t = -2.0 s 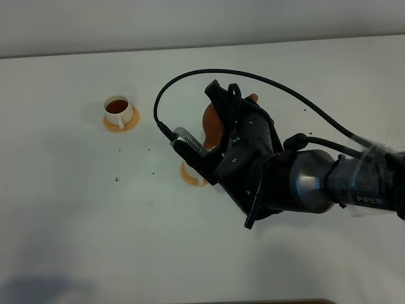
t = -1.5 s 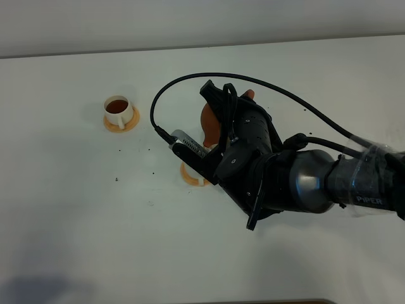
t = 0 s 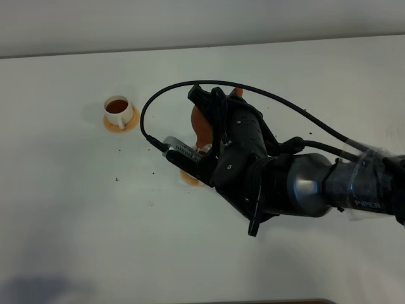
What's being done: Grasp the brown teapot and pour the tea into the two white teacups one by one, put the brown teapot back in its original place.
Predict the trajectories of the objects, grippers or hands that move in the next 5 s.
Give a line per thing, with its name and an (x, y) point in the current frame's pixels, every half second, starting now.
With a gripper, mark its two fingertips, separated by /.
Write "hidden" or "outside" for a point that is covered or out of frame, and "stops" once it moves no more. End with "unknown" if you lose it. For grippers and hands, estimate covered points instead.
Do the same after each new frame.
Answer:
brown teapot: (215, 117) (216, 117) (218, 118) (221, 120) (228, 110) (237, 101) (246, 99) (244, 114) (240, 122) (241, 127) (241, 129)
black robot gripper: (227, 99)/(234, 97) (227, 99)/(235, 97) (230, 100)/(238, 98) (235, 103)/(243, 101) (247, 104)/(254, 99) (258, 107)/(264, 100) (263, 116)/(270, 109) (257, 131)/(265, 125) (252, 138)/(260, 132) (253, 143)/(260, 138) (252, 145)/(261, 139)

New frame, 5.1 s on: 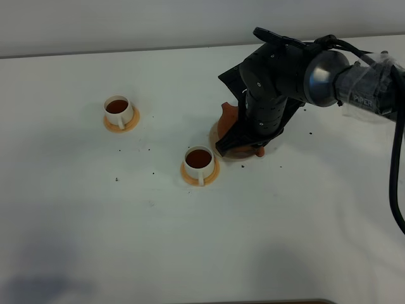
black robot gripper: (252, 146)/(261, 139) (264, 152)/(278, 142) (276, 158)/(296, 146) (318, 174)/(343, 160) outside outside outside outside outside outside outside

